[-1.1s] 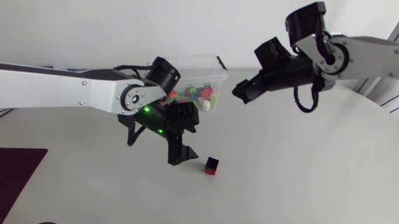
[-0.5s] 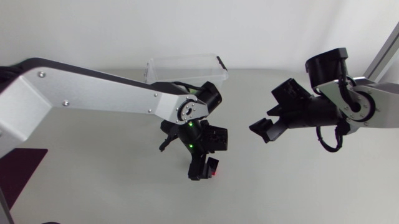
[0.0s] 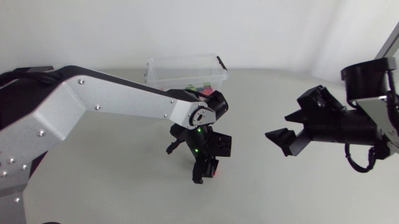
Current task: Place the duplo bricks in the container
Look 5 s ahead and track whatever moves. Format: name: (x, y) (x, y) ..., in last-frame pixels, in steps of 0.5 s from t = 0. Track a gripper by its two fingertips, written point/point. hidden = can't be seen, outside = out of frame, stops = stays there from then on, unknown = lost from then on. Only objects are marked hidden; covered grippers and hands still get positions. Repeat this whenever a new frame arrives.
black and red duplo brick: (212, 167) (205, 151) (198, 135) (196, 115) (195, 95) (193, 76) (189, 70) (186, 63) (183, 56) (184, 90) (185, 97)
robot's left gripper: (213, 164)/(210, 181) (209, 168)/(207, 177) (199, 136)/(198, 146) (196, 115)/(198, 125) (195, 96)/(198, 105) (192, 76)/(198, 83) (187, 71)/(193, 77) (181, 57)/(188, 61) (178, 54)/(189, 60) (158, 51)/(177, 61) (122, 52)/(145, 64)
robot's right gripper: (263, 139)/(284, 122) (292, 131)/(320, 113) (328, 117)/(368, 106) (326, 124)/(368, 114) (322, 134)/(363, 126) (314, 142)/(353, 135) (304, 147)/(342, 136) (302, 150)/(340, 139) (302, 150)/(340, 139) (302, 150)/(340, 139) (290, 154)/(325, 139)

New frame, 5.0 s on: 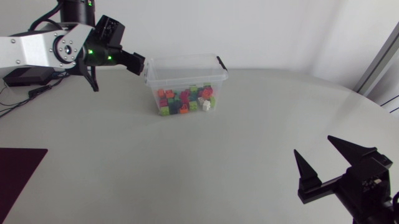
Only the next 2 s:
robot's left gripper: (122, 52)/(145, 64) (100, 62)/(127, 75) (71, 80)/(105, 93) (53, 107)/(91, 118) (50, 127)/(87, 133)
robot's right gripper: (290, 154)/(325, 139) (288, 155)/(323, 140) (292, 153)/(328, 139) (300, 149)/(336, 140) (306, 144)/(342, 140)

